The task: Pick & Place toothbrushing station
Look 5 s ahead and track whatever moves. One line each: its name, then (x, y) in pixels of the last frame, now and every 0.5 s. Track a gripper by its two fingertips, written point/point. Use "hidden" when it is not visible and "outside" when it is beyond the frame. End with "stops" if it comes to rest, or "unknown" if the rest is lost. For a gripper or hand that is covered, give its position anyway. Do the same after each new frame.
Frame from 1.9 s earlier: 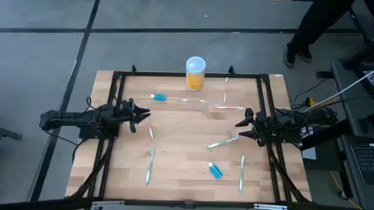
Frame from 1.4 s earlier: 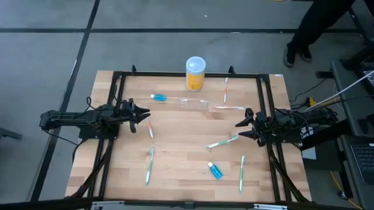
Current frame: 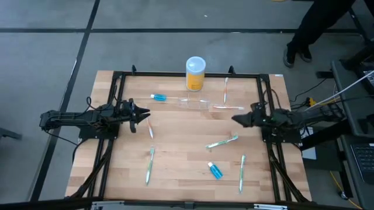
robot's left gripper: (150, 111)/(151, 114) (148, 104)/(149, 107) (137, 92)/(135, 92) (139, 87)/(141, 89) (130, 110)/(135, 111) (133, 115)/(143, 113) (144, 116)/(152, 114) (144, 107)/(151, 106) (155, 95)/(160, 101) (145, 90)/(147, 99) (155, 90)/(155, 99)
robot's right gripper: (233, 118)/(231, 119) (228, 111)/(227, 114) (270, 92)/(262, 84) (253, 88)/(252, 81) (244, 102)/(244, 96) (244, 108)/(243, 101) (246, 105)/(244, 98) (247, 100)/(245, 94) (248, 95)/(246, 88) (249, 92)/(247, 85) (244, 94)/(243, 87)

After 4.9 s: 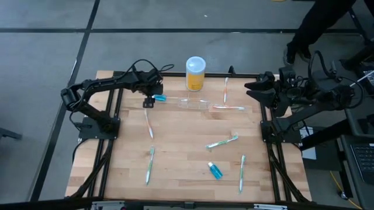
small blue bottle with white cap: (159, 97) (159, 97) (159, 97) (157, 100) (155, 101) (155, 101) (155, 101) (155, 101) (155, 100) (160, 105) (169, 96)
robot's left gripper: (155, 90)/(155, 100) (154, 92)/(153, 101) (153, 95)/(152, 101) (149, 100)/(149, 100) (147, 96)/(148, 98) (147, 96)/(149, 103) (147, 100)/(147, 108) (148, 101)/(150, 108) (149, 101)/(150, 106) (154, 109)/(154, 111) (167, 102)/(167, 102)
robot's right gripper: (246, 93)/(244, 86) (245, 93)/(243, 86) (246, 94)/(243, 87) (245, 94)/(243, 87) (241, 98)/(239, 90) (243, 102)/(240, 94) (246, 102)/(244, 94) (246, 101)/(244, 93) (244, 102)/(241, 95) (243, 102)/(240, 94) (235, 103)/(236, 94)

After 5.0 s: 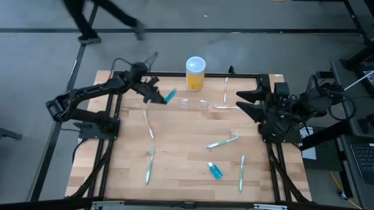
small blue bottle with white cap: (169, 96) (167, 59) (171, 57) (181, 58) (191, 59) (199, 61) (201, 63) (202, 64) (202, 65) (204, 68) (201, 63)
robot's left gripper: (167, 102)/(167, 102) (172, 68)/(171, 67) (180, 64)/(177, 63) (196, 67)/(193, 67) (204, 68)/(202, 67) (206, 70)/(204, 69) (206, 73)/(204, 71) (207, 74)/(205, 72) (208, 76)/(206, 75) (208, 80)/(206, 78) (207, 75)/(205, 73)
robot's right gripper: (235, 103)/(236, 94) (225, 101)/(231, 89) (212, 97)/(219, 86) (206, 90)/(214, 79) (203, 83)/(212, 72) (198, 80)/(208, 69) (199, 77)/(209, 68) (200, 77)/(207, 70) (202, 76)/(206, 71) (201, 78)/(208, 71) (202, 80)/(210, 73)

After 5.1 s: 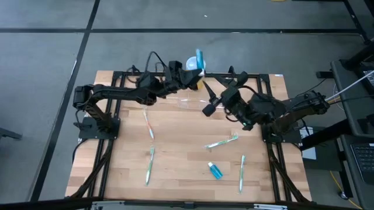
small blue bottle with white cap: (200, 62) (196, 55) (191, 37) (195, 45) (200, 51) (201, 52) (203, 55) (205, 57) (206, 58) (208, 63) (204, 86)
robot's left gripper: (205, 71)/(202, 70) (202, 64)/(200, 64) (199, 47)/(197, 46) (202, 54)/(200, 52) (205, 60)/(204, 58) (206, 63)/(205, 60) (208, 66)/(207, 64) (209, 69)/(208, 66) (210, 72)/(209, 70) (211, 76)/(210, 75) (206, 93)/(206, 94)
robot's right gripper: (204, 81)/(212, 74) (207, 82)/(215, 73) (205, 81)/(213, 73) (203, 76)/(212, 68) (202, 70)/(210, 63) (200, 69)/(208, 62) (201, 70)/(209, 62) (203, 70)/(211, 63) (206, 69)/(208, 67) (211, 79)/(211, 78) (210, 87)/(212, 85)

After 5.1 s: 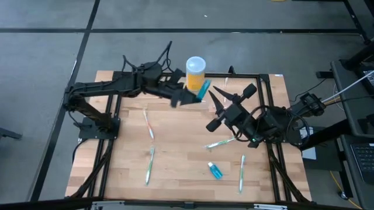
small blue bottle with white cap: (203, 91) (198, 105) (194, 119) (189, 132) (192, 136) (194, 133) (196, 129) (196, 124) (195, 120) (195, 118) (195, 116)
robot's left gripper: (200, 99)/(200, 101) (175, 125)/(173, 126) (182, 131)/(179, 132) (182, 139)/(179, 140) (185, 145)/(182, 146) (190, 137)/(187, 138) (193, 121)/(190, 122) (195, 115)/(192, 116) (193, 101)/(192, 103) (192, 109)/(189, 110) (195, 100)/(192, 102)
robot's right gripper: (209, 90)/(214, 86) (206, 95)/(218, 84) (205, 97)/(214, 88) (206, 93)/(216, 84) (197, 91)/(206, 83) (196, 91)/(205, 83) (198, 92)/(207, 84) (199, 91)/(209, 82) (207, 95)/(217, 87) (207, 92)/(217, 84) (205, 91)/(215, 83)

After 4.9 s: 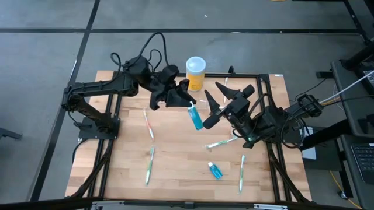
small blue bottle with white cap: (195, 117) (195, 113) (198, 104) (191, 100) (187, 102) (185, 101) (190, 97) (195, 93) (193, 92) (192, 96) (191, 97)
robot's left gripper: (195, 102)/(192, 103) (199, 96)/(196, 98) (200, 88)/(197, 90) (192, 83)/(189, 86) (183, 84)/(184, 88) (186, 94)/(187, 97) (196, 92)/(197, 96) (198, 85)/(198, 88) (196, 86)/(196, 89) (194, 92)/(195, 95) (195, 93)/(196, 96)
robot's right gripper: (205, 91)/(215, 83) (202, 89)/(211, 81) (201, 87)/(210, 79) (207, 88)/(218, 81) (219, 99)/(230, 92) (221, 106)/(231, 98) stops

